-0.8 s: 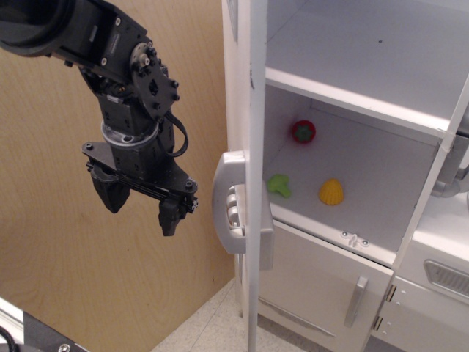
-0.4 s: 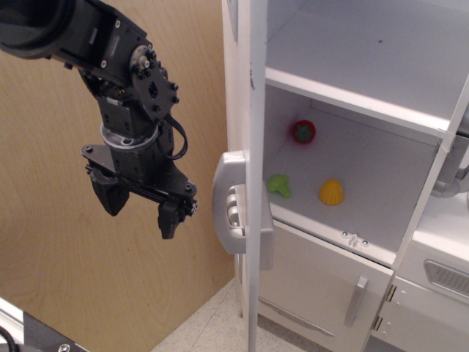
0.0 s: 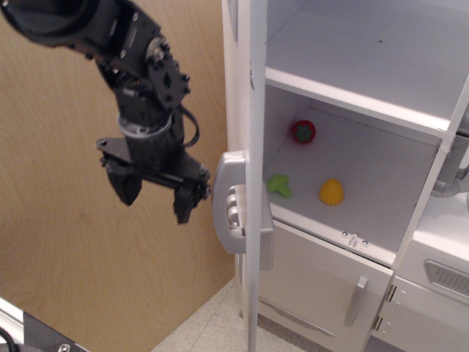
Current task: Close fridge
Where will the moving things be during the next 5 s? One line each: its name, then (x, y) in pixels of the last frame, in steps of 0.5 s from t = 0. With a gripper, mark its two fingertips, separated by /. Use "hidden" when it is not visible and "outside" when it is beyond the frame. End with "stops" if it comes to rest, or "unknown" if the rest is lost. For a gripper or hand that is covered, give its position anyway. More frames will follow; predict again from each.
white fridge door: (246, 158) (255, 155) (284, 147) (307, 141) (330, 134) (340, 129) (341, 128) (341, 125) (342, 122) stops
black robot gripper: (128, 205)/(182, 224) (158, 185)/(213, 200) (193, 173)/(250, 188) (232, 154)/(292, 166) (270, 135)/(334, 144) (294, 110)/(359, 115) (311, 91)/(377, 93) (321, 82)/(385, 83) (329, 75)/(392, 74) (334, 70)/(397, 68) (322, 83)/(386, 83)

